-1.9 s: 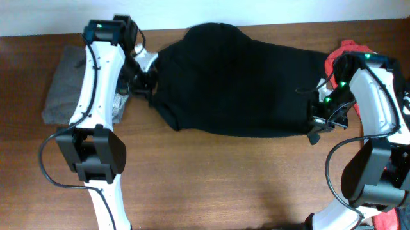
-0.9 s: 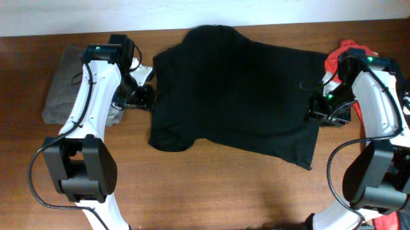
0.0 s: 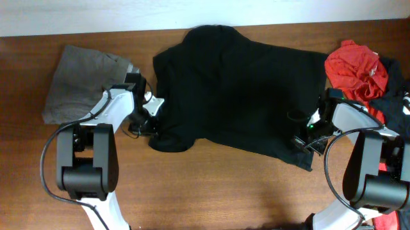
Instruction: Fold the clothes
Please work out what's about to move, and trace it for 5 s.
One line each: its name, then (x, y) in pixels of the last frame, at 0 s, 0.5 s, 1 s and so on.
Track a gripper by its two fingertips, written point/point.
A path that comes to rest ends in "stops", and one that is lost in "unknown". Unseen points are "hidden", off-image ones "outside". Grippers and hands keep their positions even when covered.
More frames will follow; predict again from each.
black T-shirt: (233, 95) (233, 105) (233, 105) (233, 105) (233, 105) (233, 105) (233, 105) (233, 105) (234, 107) (236, 111) (237, 114)
robot's left gripper: (160, 137)/(160, 137) (159, 168)/(159, 168) (152, 124)/(156, 124) (142, 86)/(157, 86) (151, 92)/(163, 89) (157, 89)/(157, 89) (131, 79)/(131, 79) (143, 82)/(157, 79) (155, 87)/(155, 87) (141, 98)/(149, 96) (144, 124)/(158, 120)
robot's right gripper: (294, 152)/(294, 152) (328, 165)/(328, 165) (303, 133)/(303, 134) (292, 140)/(292, 141) (292, 146)/(292, 146) (292, 146)/(293, 146) (294, 147)/(294, 147) (294, 147)/(294, 147) (294, 148)/(294, 148) (299, 159)/(300, 159) (298, 139)/(306, 144)

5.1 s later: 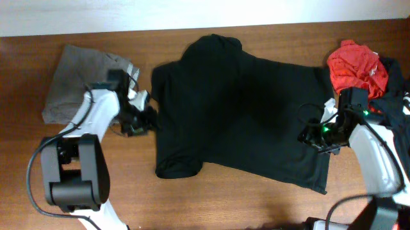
black T-shirt: (237, 114) (235, 116) (225, 122) (223, 124) (223, 120) (223, 115) (227, 107) (231, 102) stops
robot's left gripper: (148, 133)/(161, 129) (156, 143)/(156, 143) (140, 169)/(140, 169) (141, 168)/(141, 168) (141, 168)/(141, 168) (142, 152)/(142, 152) (145, 130)/(145, 130) (149, 97)/(149, 97) (144, 94)/(160, 93) (135, 113)/(160, 110) (151, 115)/(157, 114)
robot's right gripper: (298, 138)/(307, 143) (301, 144)/(312, 152) (301, 153)/(312, 161) (297, 180)/(308, 192) (299, 184)/(299, 184) (311, 162)/(311, 162) (308, 150)/(309, 150) (313, 130)/(313, 130) (310, 122)/(317, 128) (306, 136)/(319, 146) (305, 146)/(308, 149)

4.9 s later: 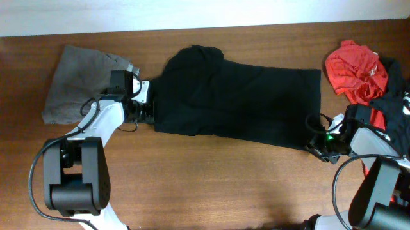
black T-shirt: (233, 101) (231, 115) (231, 120) (232, 121) stops
robot's left gripper: (150, 114)/(159, 114) (151, 134)/(151, 134) (143, 153)/(155, 149) (135, 72)/(161, 72) (170, 64)/(188, 66) (185, 69)/(188, 69) (182, 61)/(182, 61) (167, 88)/(176, 90) (174, 77)/(188, 81) (188, 83)/(188, 83) (185, 59)/(190, 61)
robot's right gripper: (303, 145)/(309, 150) (317, 161)/(317, 161) (319, 151)/(329, 158) (324, 108)/(337, 118) (320, 102)/(333, 111) (321, 104)/(334, 113) (321, 105)/(333, 113) stops

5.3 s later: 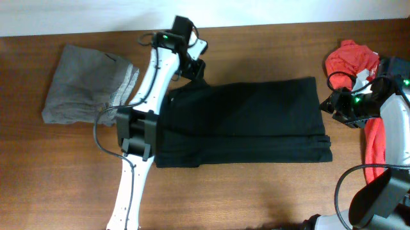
robot's left gripper: (190, 70)/(202, 75) (202, 75)/(202, 75) (204, 59)/(204, 59) (171, 59)/(186, 64) (185, 76)/(189, 77) (180, 53)/(180, 53) (171, 41)/(189, 45) (161, 70)/(177, 73) (175, 75)/(175, 75) (161, 80)/(175, 81) (169, 81)/(169, 81)
robot's right gripper: (320, 107)/(333, 116) (321, 108)/(334, 117) (321, 108)/(334, 117) (321, 109)/(334, 118) (321, 110)/(334, 118) (327, 91)/(340, 99) (311, 94)/(323, 99) (310, 97)/(322, 103) (312, 90)/(324, 95) stops

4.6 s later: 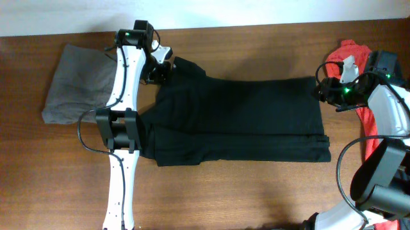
black T-shirt: (231, 119) (231, 118) (231, 118) (231, 118) (230, 119) (230, 120) (230, 121) (229, 126) (228, 131) stops
robot's left gripper: (165, 83)/(172, 83) (168, 74)/(168, 74) (168, 74)/(168, 74) (168, 75)/(168, 75) (167, 77)/(167, 77) (166, 80)/(166, 80) (165, 78)/(165, 78) (162, 98)/(162, 98) (159, 123)/(159, 123) (152, 117)/(152, 117) (145, 129)/(157, 130)
robot's right gripper: (311, 92)/(324, 97) (312, 89)/(323, 94) (309, 80)/(323, 85) (301, 80)/(307, 82) (309, 88)/(310, 88) (316, 87)/(316, 87) (314, 91)/(315, 91) (315, 106)/(315, 106) (323, 119)/(324, 119) (323, 122)/(324, 123) (316, 121)/(334, 129)

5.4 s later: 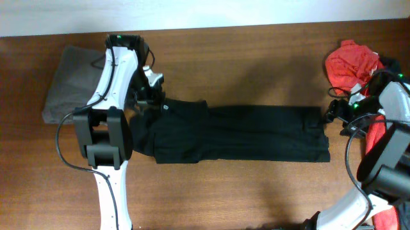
black T-shirt: (227, 132) (225, 132) (231, 130) (219, 131) (206, 132) (204, 132) (204, 132) (204, 132) (205, 132) (208, 133) (172, 118)
robot's left gripper: (144, 114)/(162, 115) (136, 73)/(160, 76) (119, 71)/(145, 73) (105, 66)/(134, 69) (105, 66)/(135, 69) (101, 75)/(133, 77) (119, 127)/(146, 124) (129, 142)/(153, 133) (149, 132)/(170, 128) (169, 134)/(170, 134) (150, 102)/(151, 102)
robot's right gripper: (320, 122)/(339, 133) (305, 138)/(309, 140) (315, 119)/(316, 119) (224, 125)/(225, 125) (216, 121)/(219, 121) (193, 132)/(193, 132) (225, 117)/(225, 117) (188, 138)/(188, 138) (231, 101)/(231, 101) (236, 103)/(236, 103) (275, 86)/(275, 86)

